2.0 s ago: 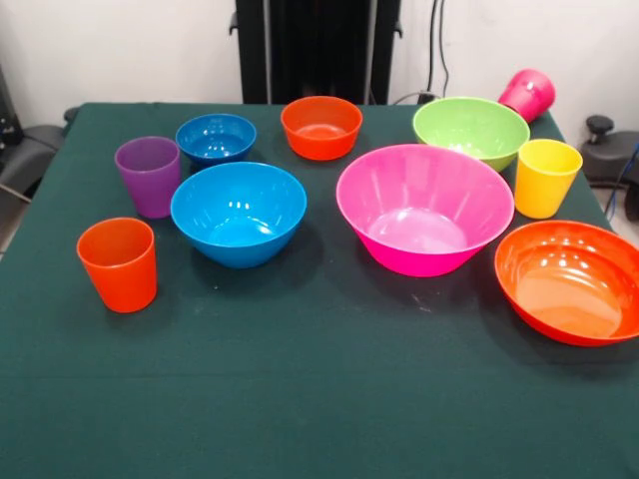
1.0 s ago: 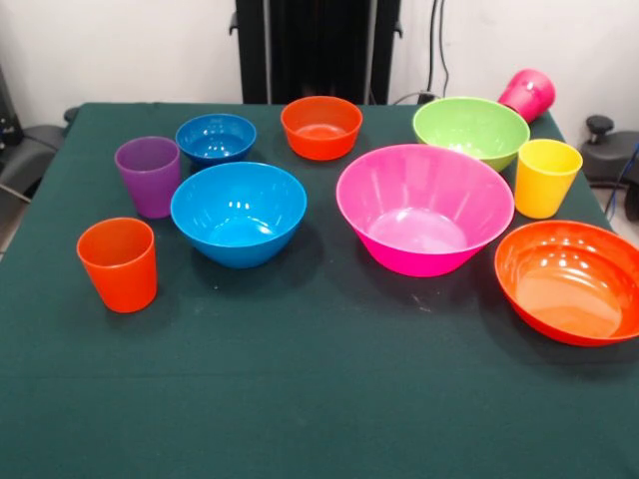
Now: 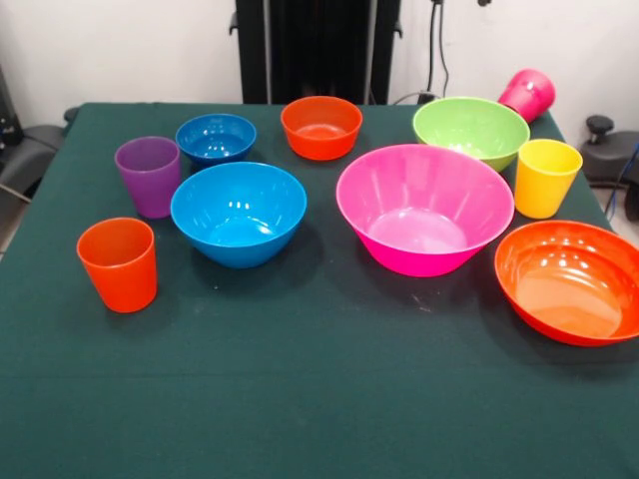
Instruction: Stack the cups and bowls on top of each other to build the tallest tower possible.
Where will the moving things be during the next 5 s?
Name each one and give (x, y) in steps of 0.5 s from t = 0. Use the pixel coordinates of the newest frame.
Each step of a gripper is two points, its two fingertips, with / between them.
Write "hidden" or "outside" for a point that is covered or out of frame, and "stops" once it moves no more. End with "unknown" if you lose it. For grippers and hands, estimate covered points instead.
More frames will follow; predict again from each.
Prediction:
gripper: (484, 4)/(449, 3) (478, 18)/(445, 16) (471, 37)/(439, 36) (467, 45)/(435, 44) (463, 49)/(432, 47) (456, 64)/(424, 62) (443, 89)/(411, 87) (441, 96)/(410, 95) (439, 91)/(409, 91) (438, 82)/(408, 80) (441, 76)/(412, 72)

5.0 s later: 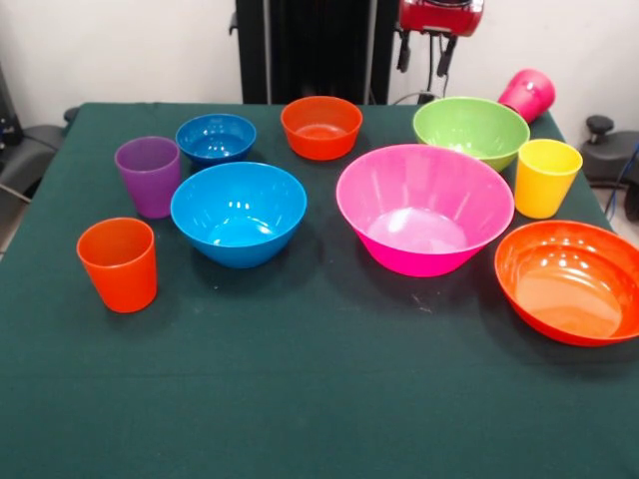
gripper: (440, 76)/(411, 73) (441, 77)/(413, 72) (438, 84)/(410, 79) (439, 84)/(411, 80) (438, 84)/(411, 80) (438, 84)/(411, 80) (438, 84)/(410, 80) (437, 84)/(410, 80) (429, 87)/(402, 82) (419, 92)/(392, 87) (409, 102)/(382, 97)

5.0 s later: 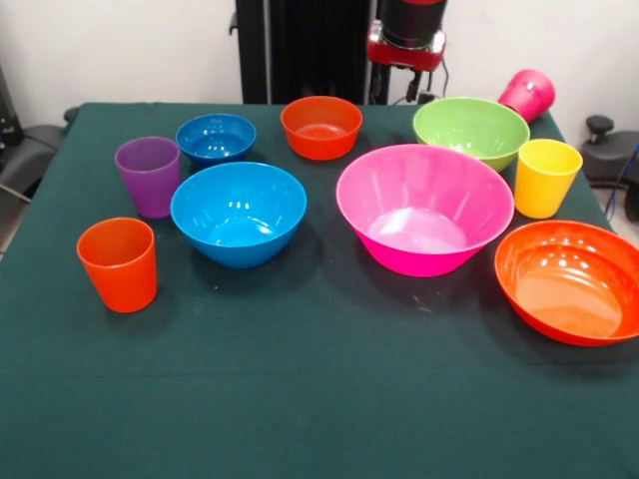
gripper: (409, 102)/(382, 97) (409, 105)/(382, 101) (405, 113)/(378, 109) (407, 121)/(380, 117) (412, 122)/(385, 118) (411, 125)/(383, 121) (411, 125)/(383, 121) (411, 124)/(384, 120) (417, 114)/(388, 110) (418, 106)/(389, 102) (419, 101)/(389, 98)

